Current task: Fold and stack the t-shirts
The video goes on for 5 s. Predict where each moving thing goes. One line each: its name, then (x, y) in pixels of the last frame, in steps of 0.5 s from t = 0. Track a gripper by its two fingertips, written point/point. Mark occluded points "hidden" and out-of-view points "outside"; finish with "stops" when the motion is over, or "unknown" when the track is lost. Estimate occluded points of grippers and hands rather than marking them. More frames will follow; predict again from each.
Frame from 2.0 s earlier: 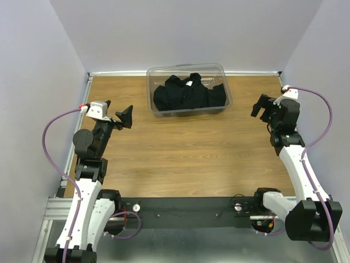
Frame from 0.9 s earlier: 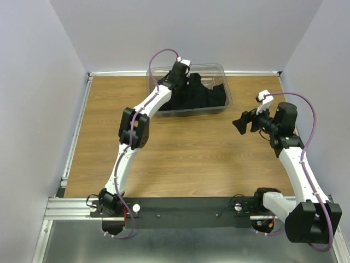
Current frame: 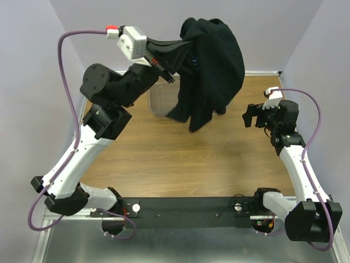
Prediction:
black t-shirt with blue star logo: (208, 72) (193, 151) (198, 144) (195, 150) (195, 150) (195, 150) (195, 150) (195, 150) (195, 150) (195, 149) (196, 145)
clear plastic bin: (189, 90) (189, 90) (189, 90) (189, 90) (189, 90) (169, 99) (130, 108) (100, 101) stops
robot's left gripper: (192, 39)/(192, 39) (209, 95)/(209, 95) (206, 99)/(214, 108) (131, 81)/(147, 75) (142, 94)/(152, 90) (141, 110)/(143, 109) (111, 142)/(111, 139) (101, 134)/(100, 127) (93, 127)/(99, 112) (177, 131)/(191, 136) (202, 135)/(202, 135)
robot's right gripper: (244, 115)/(262, 112) (247, 114)/(267, 112) (247, 114)/(267, 112) (247, 114)/(267, 112) (247, 114)/(266, 112) (247, 114)/(266, 112) (246, 113)/(266, 111) (246, 113)/(266, 110) (231, 127)/(245, 117) (226, 140)/(233, 128) (227, 135)/(227, 134)

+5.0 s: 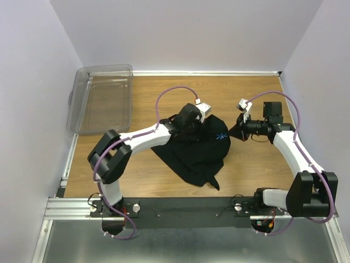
black t-shirt with blue star logo: (195, 148) (212, 85) (209, 100) (194, 154) (194, 155) (194, 154) (194, 154) (191, 125) (197, 124) (207, 145) (210, 151)
robot's left gripper: (201, 135)/(201, 135) (201, 66)/(201, 66) (193, 73)/(193, 73) (170, 155)/(176, 156) (165, 149)/(174, 148) (166, 137)/(177, 136) (170, 138)/(178, 138) (171, 114)/(171, 114) (159, 106)/(159, 106) (188, 167)/(188, 167) (197, 181)/(198, 182)
robot's right gripper: (227, 133)/(227, 133) (246, 70)/(246, 70) (274, 54)/(274, 54) (226, 140)/(234, 133) (217, 142)/(224, 139) (217, 138)/(217, 138) (216, 137)/(221, 135) (225, 107)/(225, 107) (270, 84)/(270, 84) (246, 152)/(260, 139) (226, 154)/(232, 141)

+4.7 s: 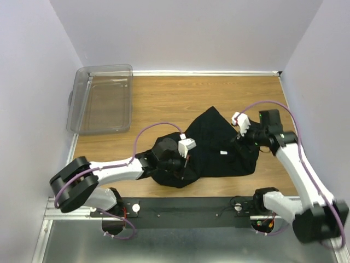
black t-shirt with blue star logo: (210, 151) (210, 151) (210, 151) (209, 148) (208, 145) (210, 145) (213, 147) (214, 147) (214, 147) (216, 144) (217, 141)
robot's left gripper: (197, 177)/(197, 178) (197, 180)/(198, 181) (195, 180)/(196, 181) (193, 177)/(193, 177) (202, 134)/(211, 140) (180, 154)/(190, 159) (181, 145)/(192, 150) (173, 151)/(183, 153) (167, 151)/(176, 152) (164, 154)/(174, 153) (157, 145)/(169, 143)
robot's right gripper: (234, 151)/(243, 137) (219, 151)/(222, 138) (202, 153)/(201, 142) (203, 145)/(203, 145) (251, 128)/(251, 128) (239, 164)/(239, 164) (229, 169)/(230, 153) (212, 150)/(219, 141) (207, 142)/(213, 136) (212, 132)/(212, 132) (246, 115)/(246, 115)

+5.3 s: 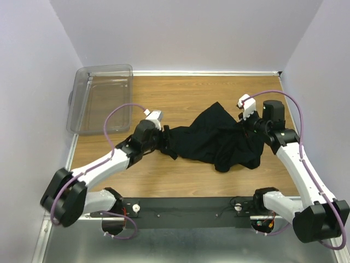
black t-shirt with blue star logo: (218, 140) (220, 140) (221, 139) (225, 133) (220, 90) (223, 109) (209, 142) (204, 135) (203, 131) (207, 132) (211, 133)
robot's left gripper: (164, 140)/(176, 140) (163, 139)/(175, 139) (160, 147)/(170, 147) (167, 123)/(167, 123) (101, 41)/(101, 41) (105, 63)/(105, 63) (165, 83)/(165, 83) (160, 90)/(170, 89) (146, 86)/(161, 86) (137, 148)/(150, 141) (142, 152)/(154, 146)
robot's right gripper: (238, 124)/(238, 124) (255, 120)/(255, 120) (252, 117)/(252, 117) (253, 95)/(253, 95) (334, 26)/(334, 26) outside (267, 72)/(267, 72) (239, 74)/(249, 70) (233, 125)/(241, 112) (250, 153)/(262, 146) (262, 153)/(262, 153)

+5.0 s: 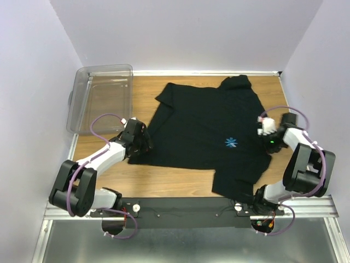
black t-shirt with blue star logo: (211, 133) (231, 135) (231, 135) (231, 135) (231, 135) (231, 135) (231, 135) (228, 135) (227, 142) (226, 151) (225, 151)
robot's left gripper: (142, 152)/(154, 147) (162, 136)/(175, 134) (174, 107)/(185, 105) (172, 105)/(180, 102) (171, 101)/(177, 99) (174, 99)/(174, 99) (168, 93)/(168, 93) (156, 89)/(156, 89) (157, 102)/(157, 102) (152, 115)/(152, 115) (151, 119)/(151, 119)
robot's right gripper: (266, 153)/(266, 153) (278, 155)/(292, 149) (258, 135)/(269, 129) (257, 134)/(266, 128) (256, 135)/(265, 130) (255, 137)/(264, 132) (255, 134)/(264, 129) (252, 117)/(263, 117) (261, 133)/(262, 132) (261, 122)/(270, 118) (239, 93)/(247, 93)

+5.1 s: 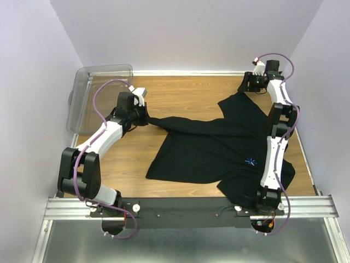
black t-shirt with blue star logo: (225, 151) (225, 151) (225, 151) (225, 151) (225, 151) (225, 151) (225, 151) (219, 134) (213, 118) (209, 128) (206, 150)
robot's left gripper: (151, 120)/(151, 120) (150, 120)/(150, 120) (151, 119)/(151, 119) (151, 119)/(151, 119) (151, 119)/(151, 119) (151, 119)/(151, 119) (149, 115)/(149, 115) (140, 71)/(140, 71) (66, 52)/(66, 52) (101, 53)/(101, 53) (146, 81)/(146, 81)
robot's right gripper: (238, 90)/(246, 90) (235, 91)/(240, 91) (237, 91)/(241, 91) (237, 92)/(245, 91) (238, 94)/(244, 93) (238, 94)/(238, 94) (238, 106)/(238, 106) (276, 52)/(276, 52) outside outside (263, 74)/(263, 74)

